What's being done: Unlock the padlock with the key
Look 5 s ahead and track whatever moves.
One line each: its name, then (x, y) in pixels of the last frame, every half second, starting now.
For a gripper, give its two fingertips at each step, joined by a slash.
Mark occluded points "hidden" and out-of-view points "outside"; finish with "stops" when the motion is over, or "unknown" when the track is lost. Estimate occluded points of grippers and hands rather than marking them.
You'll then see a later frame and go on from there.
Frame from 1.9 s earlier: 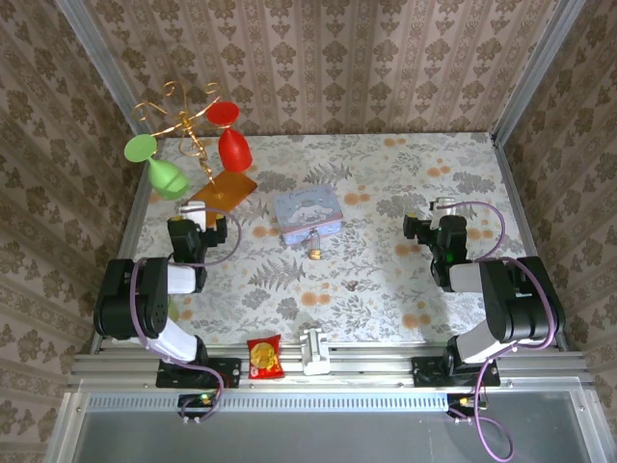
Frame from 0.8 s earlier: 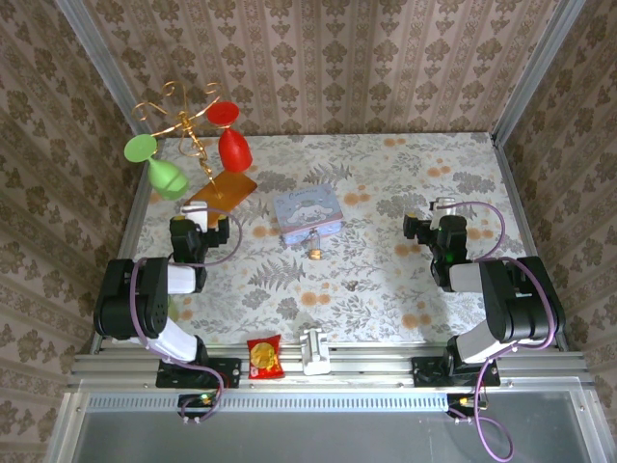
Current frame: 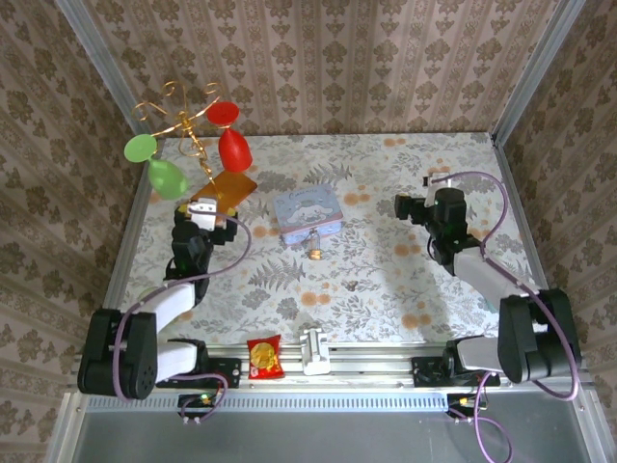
small silver key: (352, 286) (352, 286) (352, 286) hidden hidden hidden hidden hidden hidden (341, 257) hidden
robot's left gripper: (192, 205)/(228, 209) (223, 213)/(258, 216) (281, 247)/(312, 256) (285, 253)/(317, 260) (285, 251)/(317, 259) (287, 253)/(319, 260) (287, 254)/(319, 261) (310, 251)/(336, 257) (327, 253)/(341, 248) (333, 264)/(341, 254) (332, 249)/(328, 230)
robot's right gripper: (403, 195)/(437, 194) (362, 231)/(394, 229) (344, 274)/(366, 273) (347, 283)/(359, 283) (350, 291)/(360, 291) (354, 292)/(361, 292) (358, 290)/(359, 290) (360, 280)/(360, 280) (355, 269)/(355, 269) (351, 267)/(351, 267) (331, 236)/(331, 236)

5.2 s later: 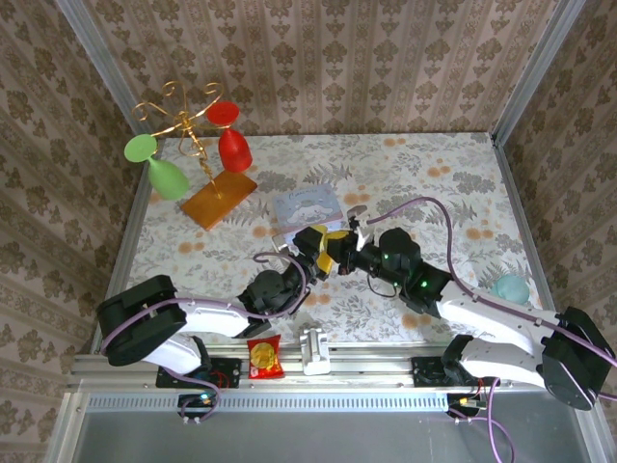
small silver key: hidden (329, 248) (327, 248) hidden (328, 248) (329, 248) hidden (346, 228) stops
robot's left gripper: (330, 248)/(325, 228) (325, 239)/(319, 223) (330, 245)/(325, 227) (331, 240)/(326, 225) (328, 234)/(326, 228) (329, 232)/(329, 232) (339, 211)/(339, 211) (349, 215)/(349, 215) (350, 214)/(350, 214) (351, 214)/(351, 214) (335, 207)/(340, 209)
robot's right gripper: (324, 237)/(325, 237) (332, 249)/(332, 249) (332, 248)/(332, 248) (326, 247)/(326, 247) (331, 250)/(331, 250) (334, 250)/(337, 248) (349, 237)/(353, 232) (345, 237)/(346, 233) stops

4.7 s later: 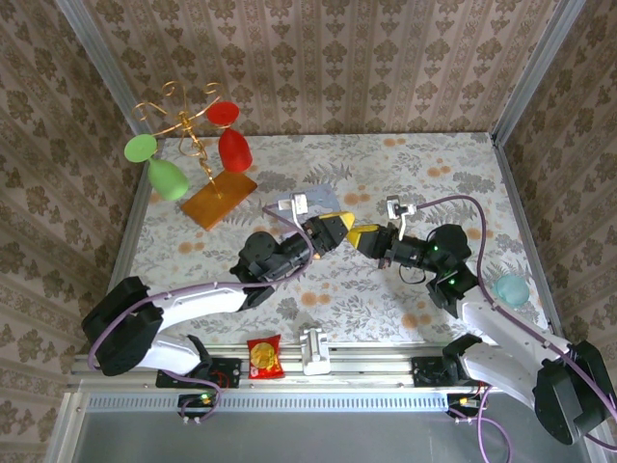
small silver key: (348, 230) (346, 233) (346, 231) (346, 230) (346, 230) (345, 233) (347, 242) (348, 247) (349, 248) (348, 249) (341, 257)
robot's left gripper: (348, 213)/(352, 215) (342, 213)/(346, 213) (345, 215)/(346, 215) (349, 216)/(349, 216) (348, 216)/(348, 216) (311, 206)/(328, 205) (305, 243)/(327, 240) (304, 242)/(321, 240) (312, 241)/(322, 240) (316, 241)/(319, 241) (318, 241)/(319, 240)
robot's right gripper: (347, 233)/(347, 233) (348, 237)/(348, 237) (348, 237)/(348, 237) (347, 237)/(350, 233) (347, 233)/(347, 232) (349, 235)/(349, 235) (351, 247)/(352, 247) (351, 247)/(351, 247) (353, 249)/(353, 249) (352, 250)/(352, 250) (344, 258)/(344, 258)

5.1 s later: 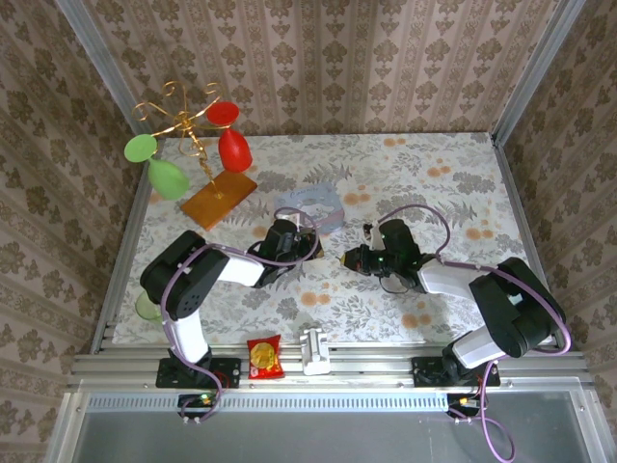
brass padlock: (317, 248) (320, 249) (320, 247) (319, 246) (319, 245) (318, 241) (319, 236) (319, 235) (318, 234) stops
small silver key: (339, 258) (340, 262) (341, 264) (338, 264) (335, 261) (333, 257) (331, 252) (333, 246) (331, 243) stops
robot's left gripper: (317, 241)/(319, 241) (315, 245)/(322, 244) (318, 242)/(327, 240) (323, 239)/(324, 239) (318, 239)/(319, 238) (317, 234)/(318, 234) (318, 230)/(319, 229) stops
robot's right gripper: (343, 260)/(343, 260) (343, 264)/(344, 264) (344, 266)/(344, 266) (343, 266)/(343, 266) (337, 261)/(338, 261) (336, 259)/(337, 259) (334, 255)/(334, 255) (337, 248)/(337, 248) (334, 244)/(334, 244) stops

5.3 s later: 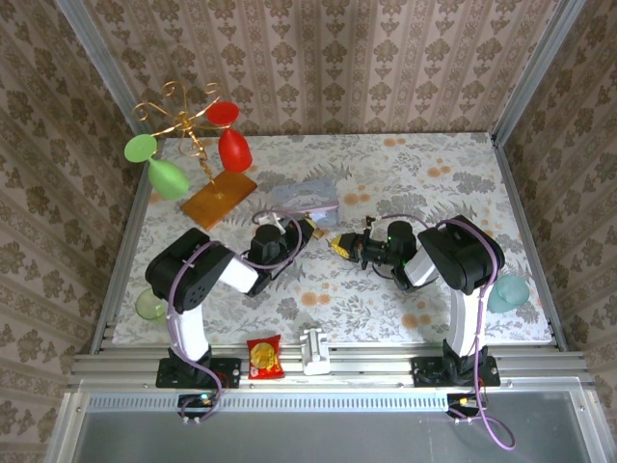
light blue tin box: (306, 206) (307, 206) (310, 207) (316, 209) (319, 209) (321, 209) (322, 210) (324, 210) (326, 210) stops
brass padlock: (315, 230) (315, 228) (319, 228) (324, 228) (326, 226) (327, 226) (329, 228) (331, 229) (334, 230) (337, 227) (339, 224)
small silver key: (329, 241) (329, 240) (329, 239) (331, 238) (337, 243) (338, 239) (340, 237) (343, 236) (346, 235) (349, 233) (350, 231)
robot's left gripper: (313, 223)/(313, 222) (315, 222)/(315, 221) (317, 222)/(317, 221) (324, 221)/(324, 221) (324, 218)/(324, 218) (327, 219)/(327, 219) (329, 220)/(329, 220) (331, 222)/(332, 222) (332, 223)/(332, 222) (336, 218)/(337, 218) (338, 217)/(338, 216)
robot's right gripper: (332, 243)/(332, 243) (332, 242)/(332, 243) (332, 240)/(332, 240) (333, 238)/(333, 238) (342, 245)/(342, 245) (341, 239)/(341, 239) (342, 239)/(342, 239) (347, 237)/(347, 237) (348, 236)/(348, 236) (352, 232)/(352, 233) (353, 231)/(353, 232)

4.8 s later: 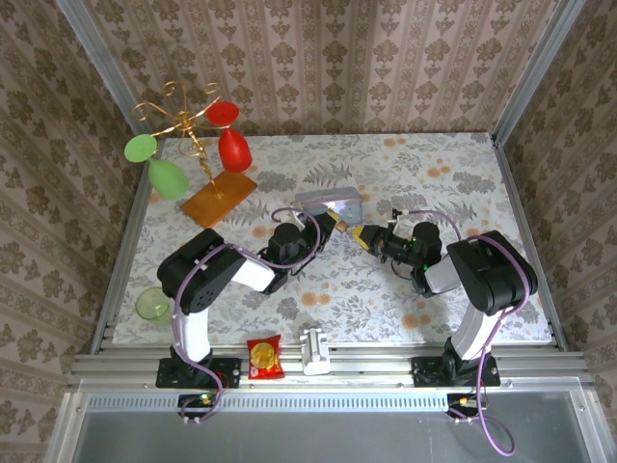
brass padlock: (338, 224) (339, 224) (341, 224) (342, 224) (342, 222) (343, 221) (345, 221) (343, 226) (342, 243) (341, 249) (341, 251)
small silver key: (350, 231) (351, 231) (352, 230) (353, 230) (354, 228) (354, 226) (353, 225) (351, 231) (350, 250) (350, 255) (351, 257)
robot's left gripper: (337, 217)/(337, 216) (338, 217)/(338, 216) (340, 216)/(340, 216) (340, 217)/(340, 216) (341, 217)/(342, 216) (341, 214)/(341, 214) (345, 214)/(345, 214) (341, 217)/(341, 216) (337, 237)/(337, 237) (340, 241)/(340, 240) (340, 244)/(341, 244)
robot's right gripper: (353, 231)/(353, 232) (353, 232)/(353, 232) (355, 231)/(355, 231) (356, 231)/(356, 231) (357, 230)/(357, 230) (356, 226)/(356, 226) (357, 224)/(357, 224) (353, 227)/(353, 227) (349, 247)/(349, 249) (353, 250)/(354, 254) (355, 254)/(355, 255)

